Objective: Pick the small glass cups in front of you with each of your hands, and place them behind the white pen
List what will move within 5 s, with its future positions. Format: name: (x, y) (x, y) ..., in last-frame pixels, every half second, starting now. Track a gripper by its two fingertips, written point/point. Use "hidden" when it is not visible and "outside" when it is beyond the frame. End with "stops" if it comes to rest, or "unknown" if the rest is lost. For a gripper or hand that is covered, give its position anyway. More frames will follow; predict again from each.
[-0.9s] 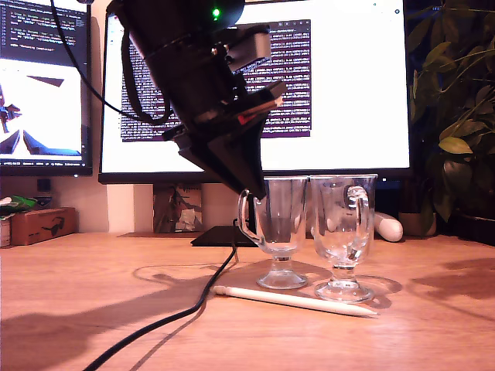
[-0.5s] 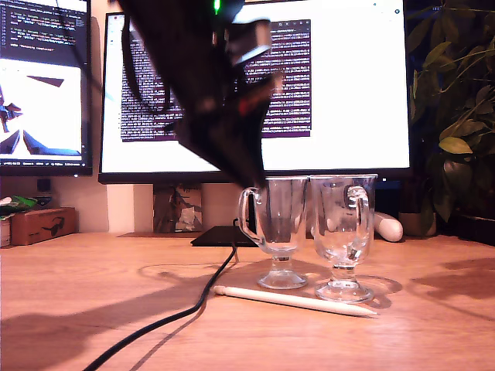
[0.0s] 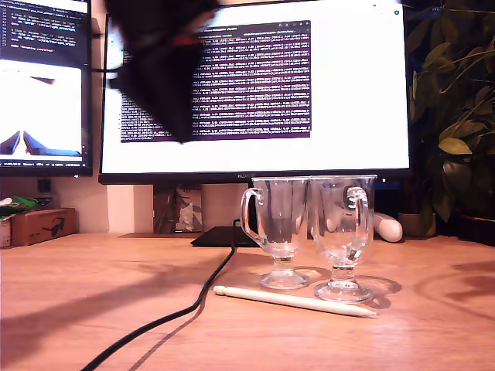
black robot gripper: (188, 141)/(182, 142) (137, 97)/(132, 98) (83, 137)/(78, 138) (49, 155)/(43, 158) outside outside outside outside outside outside outside

